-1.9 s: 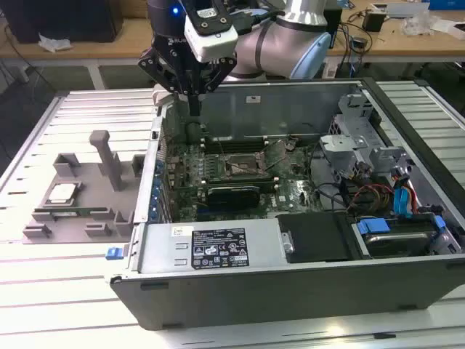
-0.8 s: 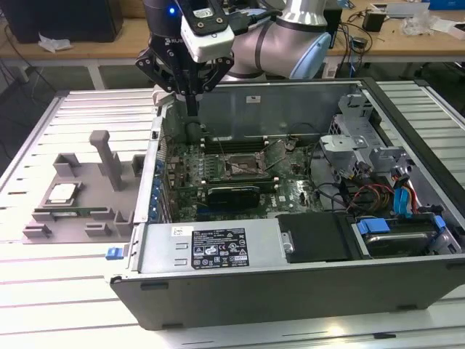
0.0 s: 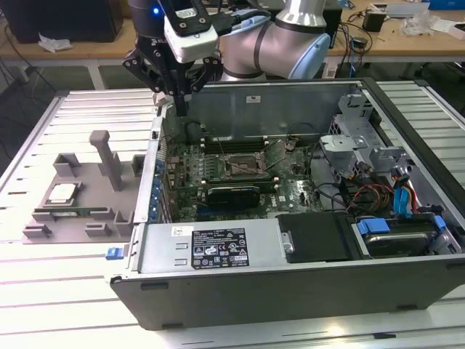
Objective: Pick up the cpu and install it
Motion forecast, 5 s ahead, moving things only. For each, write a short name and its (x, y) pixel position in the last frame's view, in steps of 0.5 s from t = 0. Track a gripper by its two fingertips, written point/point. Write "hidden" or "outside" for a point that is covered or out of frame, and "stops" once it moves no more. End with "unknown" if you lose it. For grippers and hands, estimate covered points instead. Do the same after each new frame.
gripper: (186, 114)/(185, 114) (172, 114)/(171, 114) (158, 114)/(157, 114) (142, 114)/(141, 114) (126, 115)/(126, 115) (112, 115)/(112, 115) (104, 115)/(104, 115) (94, 116)/(94, 116) (80, 118)/(79, 118) (69, 124)/(69, 124) (66, 128)/(66, 128)

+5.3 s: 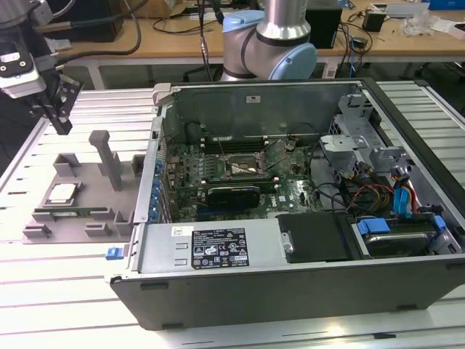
gripper: (65, 131)/(65, 131) (65, 137)/(64, 137) (64, 138)/(63, 138) (64, 138)/(63, 138) (63, 139)/(63, 139) (60, 141)/(60, 141) (56, 147)/(56, 147) (54, 153)/(54, 153) (52, 160)/(52, 160) (53, 171)/(52, 171) (53, 177)/(53, 177)

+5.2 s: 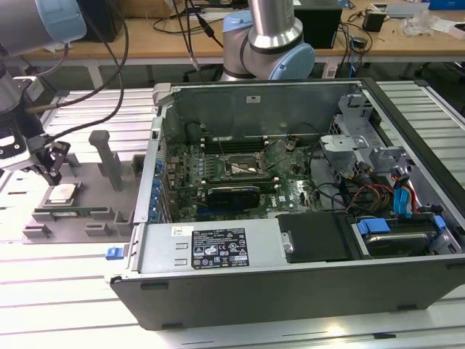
gripper: (54, 179)/(54, 179) (57, 185)/(56, 185) (58, 188)/(58, 188) (58, 188)/(57, 188) (67, 187)/(48, 187) (70, 189)/(47, 189) (71, 190)/(48, 190) (73, 190)/(47, 190) stops

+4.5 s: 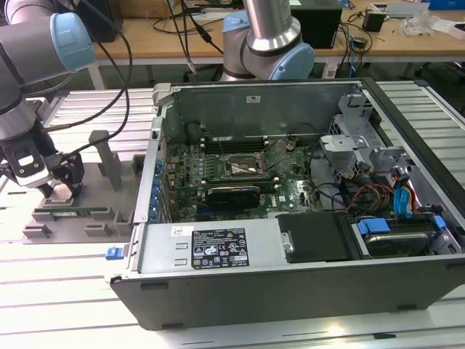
square silver CPU: (62, 192) (62, 192) (62, 192) (62, 192) (62, 192) (59, 188) (55, 183) (51, 178) (45, 171) (40, 162) (36, 156)
gripper: (76, 192)/(50, 193) (75, 191)/(49, 193) (75, 191)/(49, 192) (74, 192)/(51, 193) (74, 191)/(51, 192) (71, 188)/(48, 189) (68, 183)/(45, 184) (65, 178)/(41, 179) (60, 169)/(35, 170) (54, 159)/(28, 159) (50, 152)/(23, 153)

